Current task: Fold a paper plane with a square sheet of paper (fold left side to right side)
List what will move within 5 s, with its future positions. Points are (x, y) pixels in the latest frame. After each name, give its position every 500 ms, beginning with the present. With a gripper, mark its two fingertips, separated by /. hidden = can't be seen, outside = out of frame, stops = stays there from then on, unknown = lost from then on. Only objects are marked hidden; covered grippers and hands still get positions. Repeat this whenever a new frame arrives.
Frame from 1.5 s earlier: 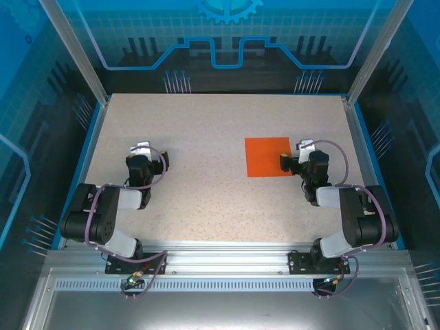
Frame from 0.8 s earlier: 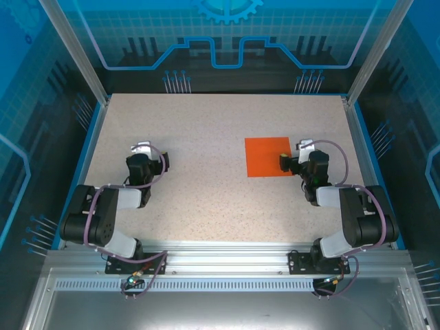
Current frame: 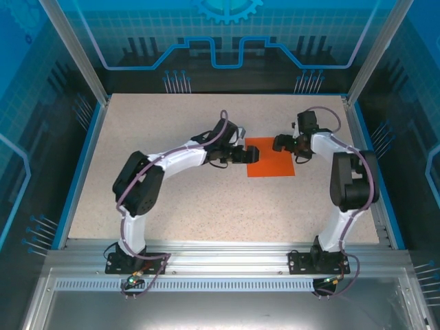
orange square paper sheet: (269, 157) (268, 156) (266, 156) (264, 155) (262, 146) (260, 137) (254, 142) (247, 147) (237, 171) (231, 177) (232, 178)
robot's left gripper: (236, 158)/(256, 158) (251, 167)/(269, 165) (252, 169)/(270, 166) (252, 169)/(270, 166) (225, 156)/(243, 151) (210, 141)/(223, 138) (223, 139)/(232, 137) (234, 141)/(234, 141) (222, 166)/(223, 166) (215, 169)/(215, 169) (217, 168)/(225, 167)
robot's right gripper: (277, 147)/(297, 152) (271, 149)/(292, 153) (270, 152)/(289, 156) (267, 159)/(276, 161) (270, 157)/(273, 158) (265, 144)/(267, 144) (257, 149)/(258, 149) (254, 151)/(257, 152) (258, 166)/(273, 169) (249, 175)/(257, 177) (245, 178)/(249, 180)

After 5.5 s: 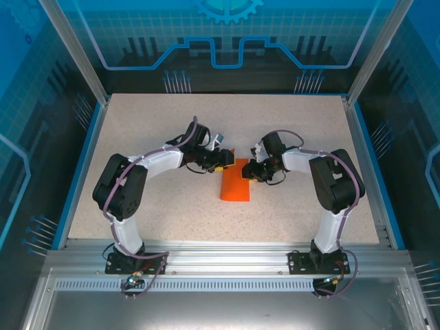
robot's left gripper: (227, 167)/(235, 163) (229, 170)/(236, 167) (230, 168)/(236, 166) (230, 168)/(236, 166) (220, 174)/(229, 172) (222, 179)/(231, 177) (225, 180)/(234, 179) stops
robot's right gripper: (242, 177)/(247, 178) (243, 160)/(249, 163) (236, 161)/(241, 164) (238, 163)/(238, 164) (243, 164)/(244, 165) (246, 165)/(252, 168) (257, 171)/(264, 174) stops

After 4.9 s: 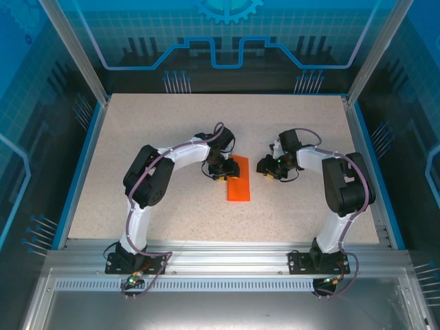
robot's left gripper: (225, 180)/(236, 178) (225, 180)/(236, 179) (226, 180)/(236, 179) (226, 180)/(236, 179) (226, 180)/(236, 179) (225, 180)/(236, 179) (224, 171)/(235, 170) (236, 176)/(242, 175) (229, 184)/(234, 183) (226, 184)/(232, 183) (221, 183)/(227, 182)
robot's right gripper: (258, 172)/(264, 174) (258, 172)/(264, 175) (257, 172)/(264, 175) (255, 173)/(260, 176) (246, 178)/(249, 179) (246, 181)/(248, 182) stops

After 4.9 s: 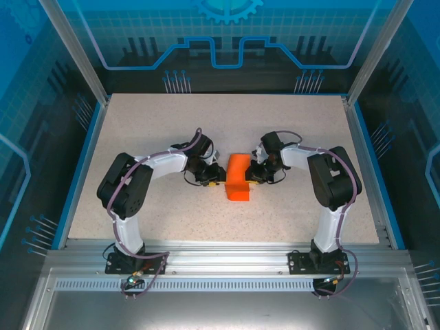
robot's left gripper: (218, 184)/(225, 182) (231, 188)/(237, 187) (229, 192)/(235, 192) (223, 199)/(229, 198) (232, 193)/(238, 192) (232, 200)/(237, 199) (225, 206)/(231, 206) (236, 184)/(241, 183) (234, 189)/(239, 188) stops
robot's right gripper: (246, 181)/(248, 182) (246, 181)/(248, 182) (246, 181)/(248, 182) (246, 181)/(248, 182) (246, 181)/(248, 182) (246, 181)/(248, 182) (246, 181)/(248, 182) (246, 181)/(248, 182) (246, 180)/(248, 181) (250, 186)/(251, 186) (245, 199)/(246, 199)

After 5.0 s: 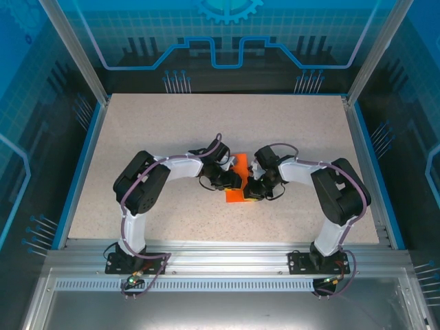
robot's left gripper: (234, 189)/(240, 189) (236, 181)/(242, 180) (232, 178)/(238, 177) (231, 172)/(237, 170) (224, 159)/(230, 157) (220, 154)/(227, 152) (213, 167)/(221, 165) (214, 186)/(225, 186) (216, 186)/(228, 188) (235, 192)/(248, 201) (242, 190)/(256, 202)
robot's right gripper: (245, 199)/(246, 199) (246, 199)/(247, 199) (246, 199)/(247, 199) (246, 199)/(247, 200) (246, 200)/(247, 200) (246, 197)/(250, 198) (249, 177)/(259, 178) (242, 168)/(252, 170) (239, 172)/(245, 174) (241, 176)/(246, 180) (240, 174)/(245, 178)

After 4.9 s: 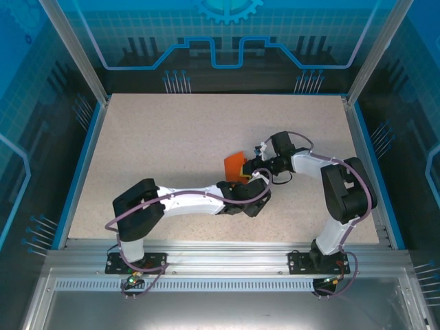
robot's left gripper: (243, 192)/(257, 203) (239, 191)/(250, 200) (244, 194)/(248, 197) (244, 195)/(244, 195) (240, 193)/(240, 193) (232, 188)/(233, 188) (228, 183)/(228, 184) stops
robot's right gripper: (240, 174)/(245, 178) (240, 175)/(245, 178) (242, 176)/(246, 180) (243, 173)/(250, 178) (261, 171)/(265, 173) (254, 196)/(256, 197) (250, 199)/(252, 199) stops

